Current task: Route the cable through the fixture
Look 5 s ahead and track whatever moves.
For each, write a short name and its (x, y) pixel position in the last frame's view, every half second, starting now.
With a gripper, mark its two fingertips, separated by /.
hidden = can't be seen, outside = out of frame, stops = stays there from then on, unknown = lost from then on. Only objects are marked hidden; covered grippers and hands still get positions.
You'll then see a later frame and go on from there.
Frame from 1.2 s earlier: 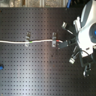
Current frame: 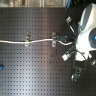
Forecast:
robot's right gripper: (75, 44)/(75, 43) (73, 45)/(73, 44) (71, 44)/(71, 43) (69, 45)/(68, 44) (70, 46)/(69, 45) (76, 46)/(75, 45) (77, 44)/(77, 43) (76, 44)/(76, 43) (72, 47)/(72, 46) (71, 48)/(70, 47) (74, 47)/(73, 46)

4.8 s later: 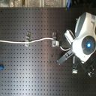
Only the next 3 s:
white cable with colored marks: (38, 40) (38, 41) (37, 41) (36, 41) (36, 41) (37, 41) (37, 41)
robot's right gripper: (72, 47)/(72, 47) (74, 46)/(74, 46) (74, 46)/(73, 46) (72, 47)/(72, 46) (72, 47)/(72, 46) (75, 44)/(74, 43) (74, 44)/(74, 43)

